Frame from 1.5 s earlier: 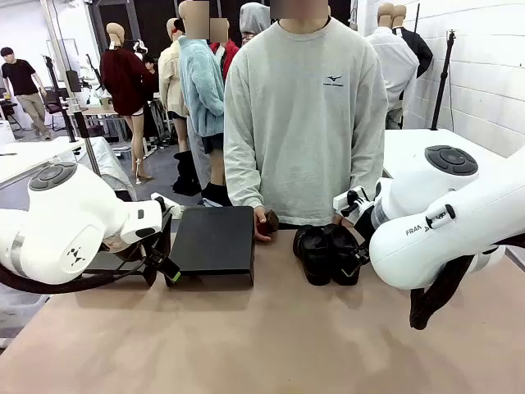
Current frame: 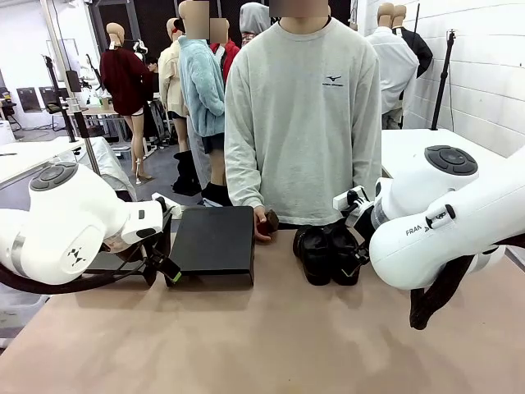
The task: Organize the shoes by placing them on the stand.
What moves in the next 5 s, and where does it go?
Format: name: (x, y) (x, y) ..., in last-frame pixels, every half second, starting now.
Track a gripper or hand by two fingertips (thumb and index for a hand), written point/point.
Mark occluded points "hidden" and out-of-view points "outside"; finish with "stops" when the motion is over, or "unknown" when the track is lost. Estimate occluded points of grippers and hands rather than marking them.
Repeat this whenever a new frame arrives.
hand on the right: outside outside outside outside outside (331, 219)/(338, 225) (326, 219)/(330, 223) (318, 219)/(317, 221) (310, 219)/(304, 218) (308, 221)/(306, 218) (305, 213)/(311, 218)
robot's left gripper: (177, 277)/(152, 261) (177, 277)/(152, 261) (177, 277)/(152, 261) (172, 264)/(146, 250) (119, 234)/(101, 226) (100, 207)/(85, 198) (103, 215)/(88, 205) (109, 225)/(93, 215) stops
robot's right gripper: (372, 253)/(346, 272) (372, 253)/(346, 272) (372, 253)/(346, 272) (395, 225)/(366, 240) (478, 190)/(451, 198) outside outside outside outside stops

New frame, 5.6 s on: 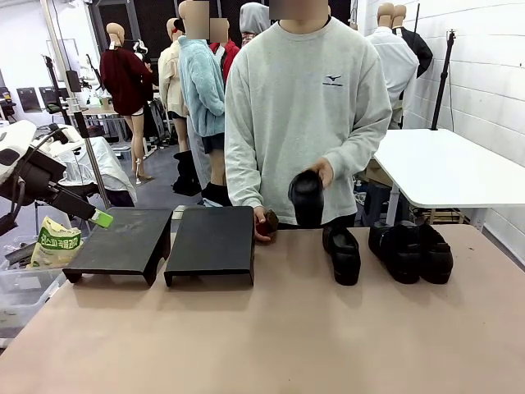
black leather shoe: (307, 198) (307, 174) (305, 174) (304, 173) (306, 172) (304, 172) (303, 176) (303, 176) (306, 170) (309, 165) (310, 161)
red-brown shoe brush: (267, 223) (267, 223) (267, 223) (268, 223) (268, 222) (274, 207) (284, 172) stops
hand on the left: (264, 222)/(271, 239) (264, 222)/(271, 239) (264, 222)/(271, 239) (264, 221)/(270, 238) (264, 221)/(269, 237) (275, 200)/(276, 209) (288, 163)/(289, 180) (288, 163)/(289, 180) (286, 164)/(289, 180) (284, 165)/(289, 181) (283, 159)/(290, 176)
hand on the right: (310, 170)/(315, 184) (316, 149)/(319, 168) (314, 149)/(318, 168) (313, 148)/(317, 168) (314, 147)/(318, 167) (313, 148)/(317, 168) (312, 151)/(314, 171) (312, 150)/(314, 171) (318, 154)/(306, 169) (324, 157)/(297, 168) (327, 159)/(293, 167)
robot's right gripper: outside outside (465, 168)/(445, 179) (445, 177)/(426, 188) (421, 203)/(398, 210) (394, 224)/(364, 226) (394, 224)/(364, 227) (392, 241)/(363, 243) (399, 244)/(368, 246) (400, 249)/(368, 251) (402, 251)/(376, 253)

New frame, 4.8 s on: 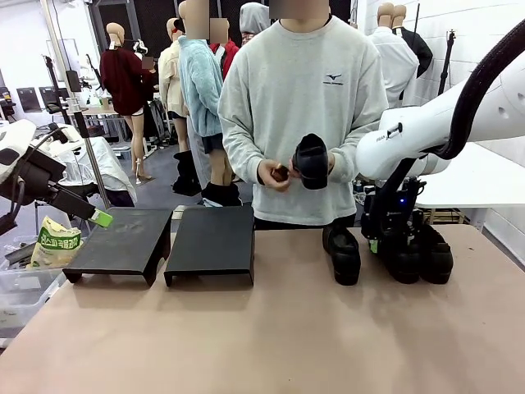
black leather shoe: (395, 253) (395, 253) (394, 253) (414, 241) (433, 230) (437, 229) (441, 217) (419, 217) (382, 233) (338, 256) (299, 281)
red-brown shoe brush: (281, 173) (286, 165) (291, 158) (289, 157) (287, 156) (293, 145) (283, 151) (290, 144) (294, 139) stops
hand on the left: (282, 166)/(290, 181) (285, 149)/(290, 167) (289, 132)/(291, 154) (287, 130)/(289, 153) (285, 127)/(286, 152) (295, 128)/(296, 141) (283, 125)/(285, 145) (291, 125)/(294, 140) (297, 125)/(300, 136) stops
robot's right gripper: (405, 249)/(373, 251) (395, 254)/(381, 255) (388, 257)/(386, 257) (401, 248)/(399, 248) (426, 229)/(425, 229) (427, 233)/(426, 233) (426, 211)/(424, 211) (376, 218)/(375, 218) (365, 218)/(363, 218) (312, 232)/(311, 233) (286, 285)/(285, 286)

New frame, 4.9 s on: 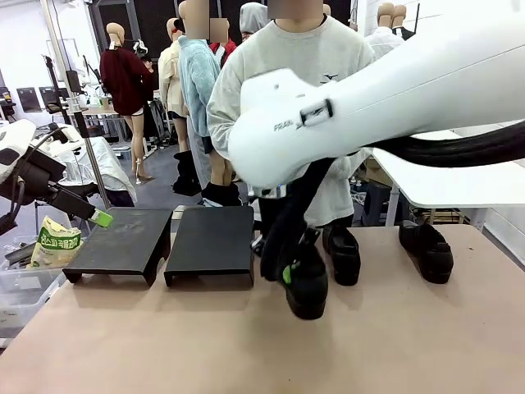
black leather shoe: (304, 275) (279, 305) (295, 313) (293, 324) (290, 331) stops
red-brown shoe brush: (294, 136) (294, 135) (299, 132) (299, 133) (303, 129) (308, 132) (310, 134) (316, 126) (320, 134) (323, 140) (325, 137)
hand on the left: (295, 122)/(299, 134) (295, 120)/(299, 131) (297, 118)/(306, 127) (296, 121)/(308, 126) (298, 120)/(312, 122) (303, 125)/(318, 130) (304, 126)/(321, 132) (309, 119)/(326, 124) (313, 126)/(330, 136) (315, 131)/(332, 143) (314, 129)/(331, 136)
robot's left gripper: (108, 223)/(92, 212) (108, 223)/(92, 212) (108, 223)/(92, 212) (108, 223)/(92, 212) (108, 223)/(92, 212) (108, 223)/(92, 212) (108, 223)/(92, 212) (108, 223)/(92, 212) (108, 222)/(92, 212) (121, 246)/(98, 233) (124, 265)/(94, 251)
robot's right gripper: (291, 275)/(290, 275) (269, 307)/(268, 307) (290, 317)/(289, 317) (283, 331)/(280, 331) (295, 328)/(271, 334) (311, 300)/(267, 308) (310, 307)/(265, 317) (310, 306)/(265, 315) (390, 332)/(339, 339) (432, 355)/(381, 347) (443, 338)/(393, 323)

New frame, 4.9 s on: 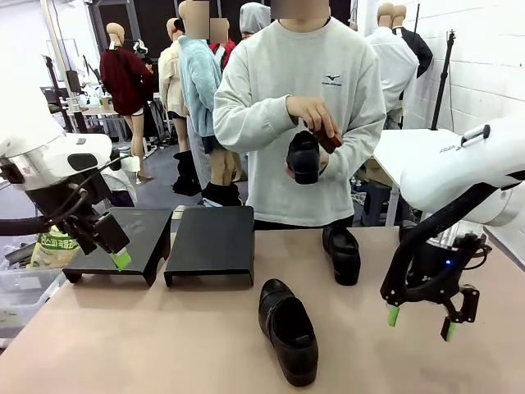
black leather shoe: (304, 158) (305, 159) (306, 160) (308, 161) (310, 160) (306, 155) (306, 149) (308, 145) (306, 147) (307, 149) (310, 145)
red-brown shoe brush: (326, 137) (321, 137) (317, 137) (313, 136) (299, 119) (293, 123) (286, 143) (282, 158) (290, 164) (287, 179) (294, 190)
hand on the left: (314, 129)/(332, 136) (311, 130)/(328, 137) (308, 131)/(324, 138) (304, 131)/(320, 140) (296, 113)/(309, 118) (293, 111)/(300, 122) (289, 131)/(292, 143) (285, 147)/(286, 160) (291, 152)/(294, 166) (287, 168)/(289, 183) (296, 181)/(298, 196)
hand on the right: (321, 158)/(287, 167) (322, 158)/(288, 166) (323, 158)/(289, 166) (325, 158)/(290, 166) (328, 157)/(292, 165) (323, 154)/(289, 163) (322, 151)/(290, 159) (325, 149)/(293, 156) (322, 149)/(290, 156) (324, 150)/(291, 155) (328, 148)/(293, 153)
robot's left gripper: (124, 265)/(94, 251) (131, 269)/(99, 255) (168, 291)/(118, 287) (171, 289)/(120, 288) (252, 321)/(200, 334) (267, 319)/(216, 335) (282, 328)/(234, 344) (295, 327)/(249, 344) (296, 342)/(255, 357) (289, 344)/(268, 352) (282, 346)/(280, 347)
robot's right gripper: (442, 340)/(391, 326) (444, 332)/(394, 317) (492, 299)/(437, 284) stops

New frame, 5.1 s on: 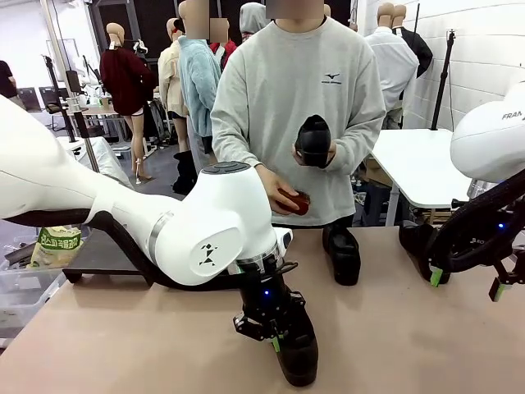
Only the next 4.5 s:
black leather shoe: (313, 142) (319, 148) (315, 153) (313, 157) (310, 159) (306, 164) (303, 168) (301, 187) (300, 214) (299, 242)
black leather shoe: (291, 332) (294, 323) (211, 271) (208, 273) (166, 209) (148, 201) (129, 194) (117, 198) (109, 209) (100, 220)
red-brown shoe brush: (292, 201) (290, 185) (285, 185) (279, 182) (277, 166) (280, 164) (283, 163) (284, 173) (284, 190) (284, 207)
hand on the left: (297, 195)/(298, 208) (285, 177)/(293, 194) (290, 175)/(291, 197) (285, 171)/(283, 194) (285, 154)/(285, 170) (286, 154)/(285, 169) (287, 154)/(285, 167) (289, 167)/(285, 179) (291, 189)/(285, 199) (294, 210)/(285, 220)
hand on the right: (331, 146)/(294, 149) (338, 150)/(298, 154) (334, 154)/(295, 158) (332, 156)/(294, 162) (330, 152)/(293, 165) (326, 156)/(288, 168) (322, 159)/(283, 172) (316, 173)/(288, 185) (309, 193)/(298, 205) (302, 214)/(309, 224)
robot's left gripper: (282, 346)/(281, 347) (281, 335)/(279, 336) (194, 281)/(192, 281) (184, 281)/(182, 281) (152, 226)/(151, 227) (128, 223)/(127, 223) (129, 219)/(128, 219) (87, 211)/(85, 211) (87, 223)/(85, 223) (76, 230)/(75, 230)

